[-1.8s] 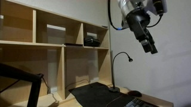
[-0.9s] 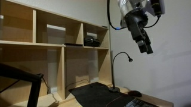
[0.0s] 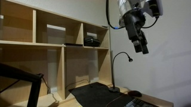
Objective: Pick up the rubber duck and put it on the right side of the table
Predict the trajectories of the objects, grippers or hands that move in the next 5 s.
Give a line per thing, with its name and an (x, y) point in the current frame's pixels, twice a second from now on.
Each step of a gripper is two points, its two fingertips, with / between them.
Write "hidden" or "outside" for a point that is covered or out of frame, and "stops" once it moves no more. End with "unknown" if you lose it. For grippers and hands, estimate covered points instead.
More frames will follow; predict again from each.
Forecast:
gripper: (145, 54)/(140, 52) (144, 54)/(137, 51) (144, 54)/(137, 51) (144, 54)/(137, 51) (144, 54)/(136, 52) (137, 53)/(124, 50) (128, 51)/(114, 47) (118, 46)/(104, 41) (114, 49)/(100, 45) (102, 65)/(89, 62) (100, 71)/(87, 69)

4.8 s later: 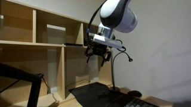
gripper: (101, 66)/(88, 62) (99, 82)/(86, 82) (99, 80)/(86, 81) (101, 78)/(91, 81) (105, 81)/(96, 85) (120, 81)/(115, 84) (120, 78)/(115, 81) (120, 78)/(115, 81) (118, 81)/(112, 84) (108, 86)/(102, 91) (99, 91)/(90, 96)

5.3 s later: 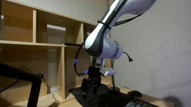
yellow rubber duck: hidden hidden hidden hidden hidden hidden (81, 104) (95, 90) (103, 89) (116, 83) (121, 86)
gripper: (94, 94)/(85, 99) (95, 101)/outside (89, 106)/outside (86, 106)/outside outside outside (83, 106)/outside (98, 88)/(96, 89) (104, 89)/(101, 89) (120, 82)/(118, 82) (124, 84)/(122, 84)

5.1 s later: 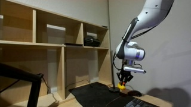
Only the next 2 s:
yellow rubber duck: (121, 86) (121, 94) (122, 95) stops
gripper: (124, 85)/(122, 85) (123, 93)/(121, 93) (124, 94)/(122, 93) stops

